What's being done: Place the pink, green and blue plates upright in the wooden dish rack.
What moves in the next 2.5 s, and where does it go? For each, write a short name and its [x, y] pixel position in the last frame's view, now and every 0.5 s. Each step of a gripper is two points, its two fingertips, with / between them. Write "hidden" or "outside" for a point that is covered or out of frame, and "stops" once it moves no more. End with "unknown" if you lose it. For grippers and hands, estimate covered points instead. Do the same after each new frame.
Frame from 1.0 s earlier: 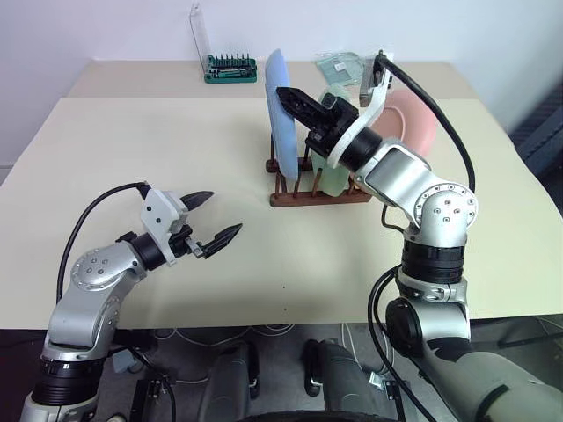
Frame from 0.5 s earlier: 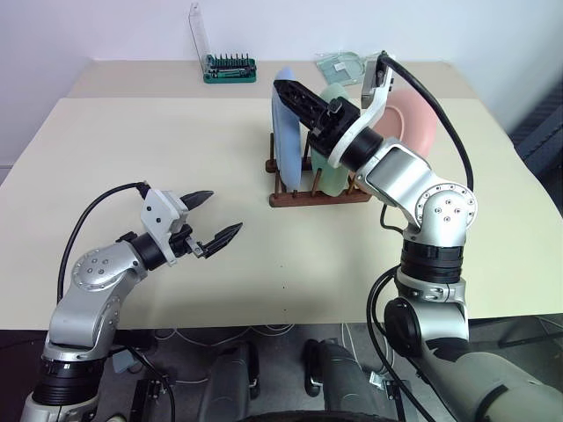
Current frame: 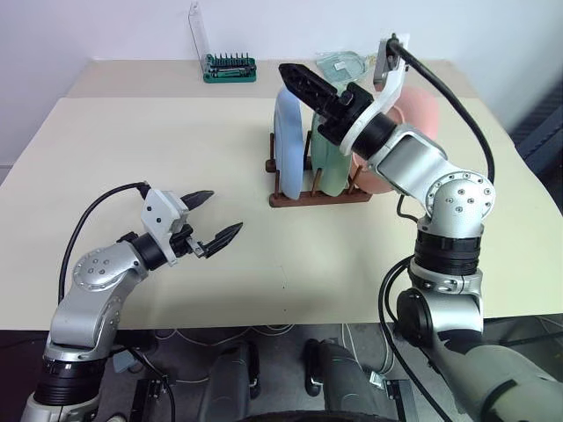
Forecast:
pink plate: [395, 142] [395, 142] [395, 142] [395, 142] [381, 139] [381, 139]
left gripper: [215, 192]/[243, 222] [216, 188]/[245, 220] [227, 194]/[253, 227] [248, 204]/[270, 242] [247, 203]/[269, 241] [186, 202]/[215, 229]
right gripper: [279, 67]/[287, 68] [308, 50]/[339, 42] [386, 82]/[407, 65] [434, 126]/[439, 120] [413, 128]/[417, 123] [435, 182]/[438, 178]

